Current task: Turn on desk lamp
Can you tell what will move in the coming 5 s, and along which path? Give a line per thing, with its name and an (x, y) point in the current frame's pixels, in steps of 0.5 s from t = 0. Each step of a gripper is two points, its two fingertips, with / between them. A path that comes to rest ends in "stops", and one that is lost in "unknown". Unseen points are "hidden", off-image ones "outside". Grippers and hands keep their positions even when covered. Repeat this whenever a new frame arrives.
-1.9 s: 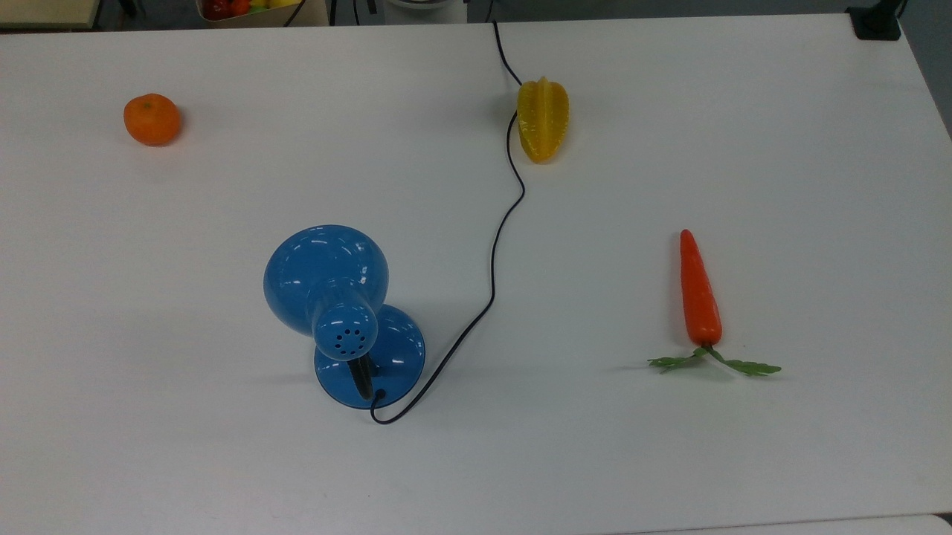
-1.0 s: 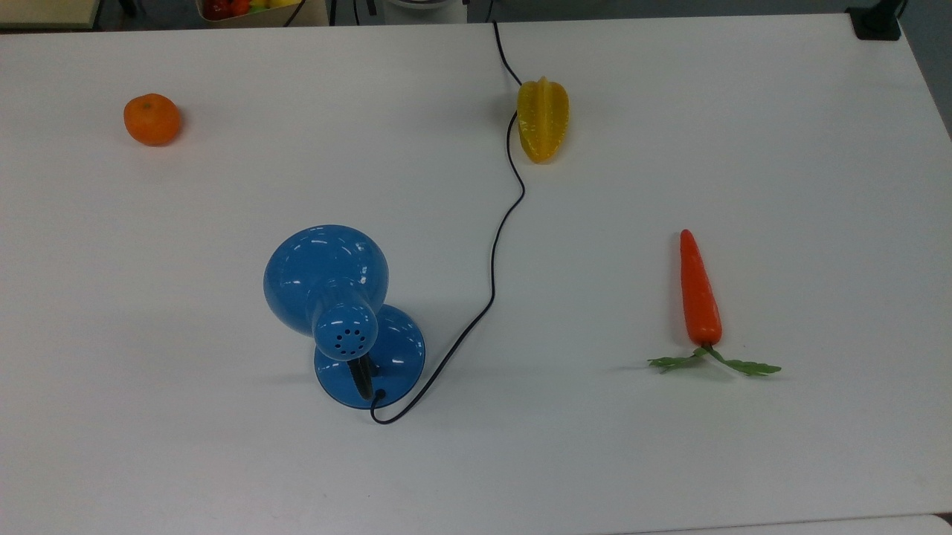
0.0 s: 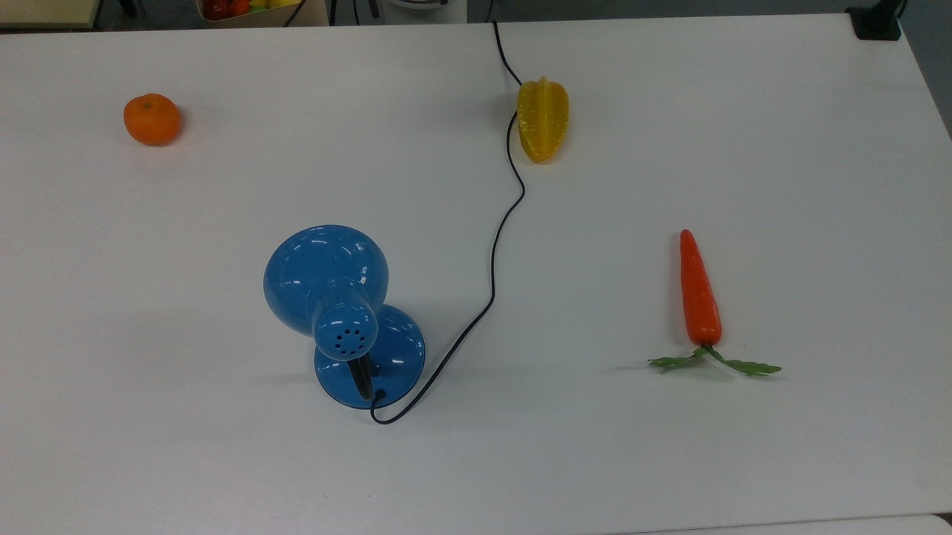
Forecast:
black two-finger robot gripper: outside (317, 0)/(403, 16) (338, 44)/(380, 58) (364, 129)/(372, 129) (363, 197)/(371, 197) (363, 256)/(370, 256) (362, 297)/(370, 297) (359, 315)/(366, 315) stops

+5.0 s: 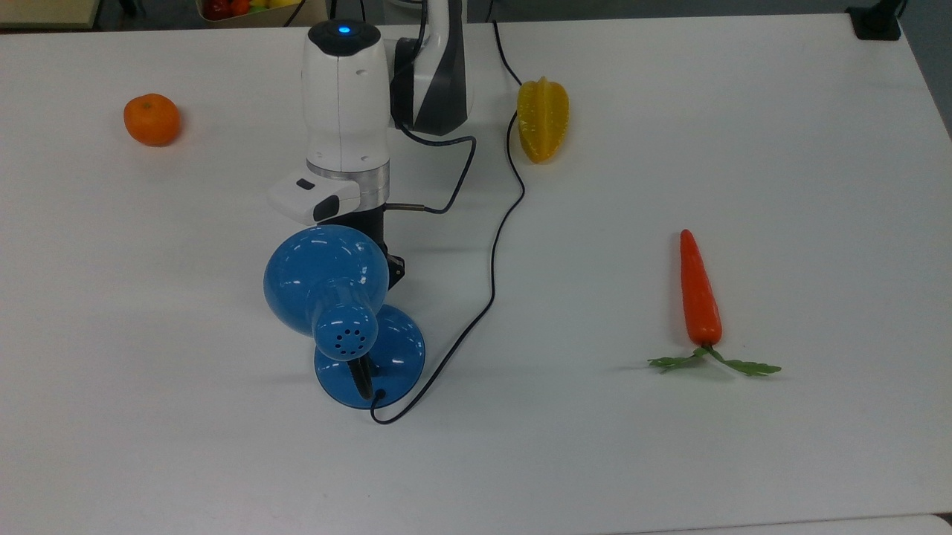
black two-finger robot gripper: (355, 317)/(363, 317) (356, 317)/(363, 317) (357, 317)/(364, 317) (357, 317)/(364, 317) (358, 317)/(365, 317) (359, 318)/(366, 318) (357, 314)/(364, 314) (353, 273)/(362, 273) (339, 187)/(371, 188) (309, 81)/(381, 91) (320, 13)/(408, 28)

